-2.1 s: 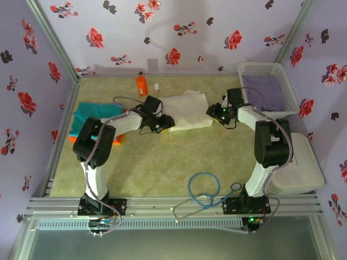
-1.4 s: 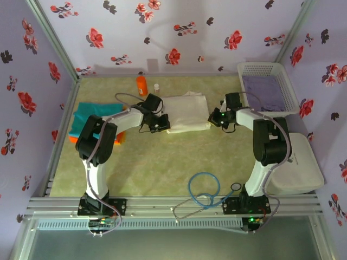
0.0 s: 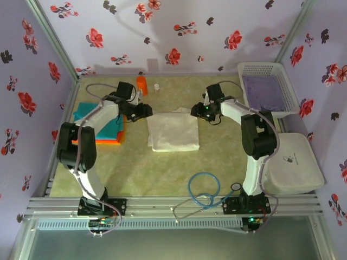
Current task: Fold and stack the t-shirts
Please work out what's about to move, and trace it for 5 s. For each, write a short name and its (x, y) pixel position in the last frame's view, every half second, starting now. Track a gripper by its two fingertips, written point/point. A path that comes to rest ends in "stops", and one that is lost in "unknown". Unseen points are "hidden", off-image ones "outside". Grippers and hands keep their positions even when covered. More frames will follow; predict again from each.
robot's left gripper: (144, 117)/(151, 115) (148, 118)/(150, 117) (146, 114)/(146, 114) (140, 115)/(146, 113) (166, 126)/(171, 124) (171, 141)/(175, 138) (162, 146)/(167, 144) (151, 123)/(156, 120) (158, 122)/(163, 119) (146, 121)/(152, 117) (142, 131)/(154, 128)
robot's right gripper: (193, 115)/(200, 117) (195, 115)/(195, 115) (192, 107)/(192, 107) (188, 106)/(195, 108) (186, 109)/(197, 117) (175, 119)/(182, 132) (176, 122)/(182, 134) (173, 110)/(181, 121) (176, 99)/(184, 110) (177, 99)/(185, 110) (183, 97)/(192, 107)

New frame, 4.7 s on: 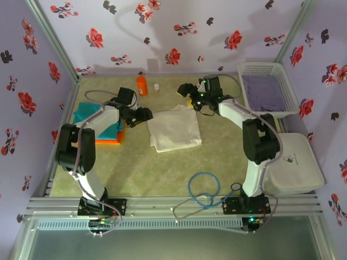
folded white t-shirt: (174, 129) (174, 129) (174, 129) (174, 129) (172, 128) (155, 125) (129, 120) (115, 115) (109, 112) (104, 117) (100, 120)
robot's left gripper: (141, 122)/(151, 118) (145, 135)/(156, 132) (150, 134)/(159, 131) (151, 134)/(156, 132) (153, 128)/(153, 128) (138, 119)/(138, 119) (119, 109)/(119, 109) (107, 100)/(107, 100) (102, 99)/(102, 99) (90, 102)/(90, 102) (78, 107)/(78, 107)
robot's right gripper: (178, 92)/(187, 102) (185, 106)/(194, 116) (187, 113)/(196, 123) (189, 113)/(198, 123) (191, 114)/(200, 123) stops

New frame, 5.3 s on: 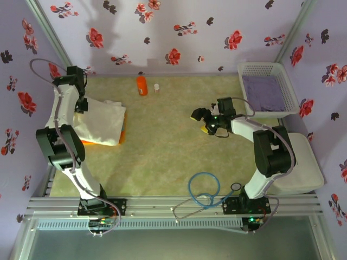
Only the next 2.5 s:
robot's left gripper: (70, 112)/(76, 112) (65, 107)/(82, 107) (79, 114)/(98, 111) (87, 129)/(106, 124) (90, 126)/(108, 123) (89, 121)/(108, 117)
robot's right gripper: (192, 117)/(201, 127) (193, 118)/(201, 127) (204, 112)/(219, 119) (227, 118)/(247, 122) (234, 122)/(253, 126) (239, 121)/(257, 126)

